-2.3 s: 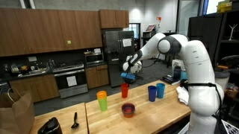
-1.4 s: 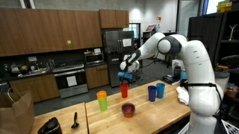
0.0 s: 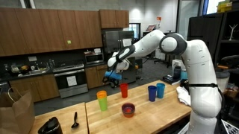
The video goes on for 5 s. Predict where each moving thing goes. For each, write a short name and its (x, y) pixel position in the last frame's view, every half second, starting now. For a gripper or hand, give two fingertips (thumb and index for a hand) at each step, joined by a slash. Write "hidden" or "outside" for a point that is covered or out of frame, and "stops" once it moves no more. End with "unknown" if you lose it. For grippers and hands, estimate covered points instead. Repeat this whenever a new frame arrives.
gripper: (113, 89)/(105, 87) (113, 94)/(105, 92) (111, 95)/(109, 95) (110, 94)/(108, 93) (111, 92)/(106, 91) (113, 93)/(104, 92) (114, 94)/(107, 94) (114, 92)/(106, 93) (111, 93)/(103, 93) (108, 95)/(106, 95) (107, 95)/(106, 95)

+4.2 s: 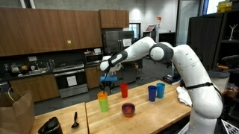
orange cup: (103, 100) (101, 98) (99, 96) (97, 94) (95, 90) (94, 85) (96, 83) (103, 85) (107, 89) (110, 94) (113, 95)
green cup: (103, 103) (101, 104) (99, 104) (98, 105) stops
gripper: (110, 93)/(104, 94) (107, 95)/(107, 95) (105, 93)/(104, 93) (101, 89)/(101, 89) (100, 85)/(99, 85) (99, 80)/(98, 80) (101, 79)/(101, 79) (107, 80)/(107, 80) (112, 84)/(112, 84) (115, 88)/(114, 88) (117, 90)/(116, 90)

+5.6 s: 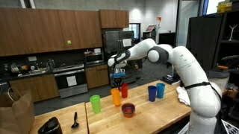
hand on the left: outside outside outside outside outside outside outside outside outside (59, 67)/(61, 67) (93, 61)/(95, 62)
hand on the right: outside outside outside outside outside outside outside outside outside (62, 66)/(64, 67) (96, 61)/(98, 62)
gripper: (120, 91)/(119, 91) (121, 92)/(120, 93) (122, 90)/(116, 91) (113, 82)/(103, 83) (113, 82)/(103, 83) (117, 88)/(108, 90) (125, 96)/(115, 99) (131, 103)/(123, 106) (135, 106)/(127, 110) (134, 105)/(127, 108) (133, 107)/(126, 109)

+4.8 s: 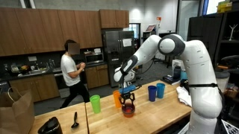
hand on the left: (80, 64)/(83, 64) (109, 58)/(112, 59) outside outside outside outside outside outside outside outside outside
hand on the right: (83, 63)/(85, 64) (113, 59)/(115, 60) outside outside outside outside outside outside outside outside outside
gripper: (133, 106)/(126, 108) (133, 108)/(126, 110) (132, 110)/(127, 111) (129, 109)/(128, 109) (130, 109)/(127, 109) (133, 108)/(124, 109) (133, 110)/(126, 112) (134, 111)/(126, 112) (136, 110)/(126, 112) (135, 112)/(129, 113) (136, 113)/(129, 114)

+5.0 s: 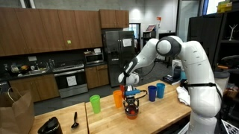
red toy fruit: (133, 113) (132, 112) (127, 107) (123, 94) (124, 87) (124, 85) (124, 85) (124, 86) (124, 87) hidden hidden
gripper: (136, 113)/(129, 114) (136, 113)/(130, 114) (130, 107)/(125, 108) (126, 97)/(120, 98) (125, 88)/(120, 88) (127, 85)/(123, 84) (128, 85)/(123, 84) (126, 86)/(122, 85) (126, 86)/(120, 85) (126, 86)/(118, 85) (120, 88)/(112, 87)

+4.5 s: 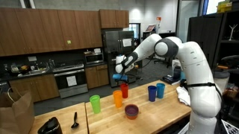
gripper: (126, 86)/(118, 85) (121, 88)/(112, 87) (126, 95)/(116, 96) (137, 100)/(127, 103) (137, 100)/(127, 103) (137, 101)/(127, 103) (141, 102)/(131, 105) (142, 103)/(133, 106) (143, 105)/(134, 109) (142, 108)/(137, 111) (139, 110)/(139, 110)

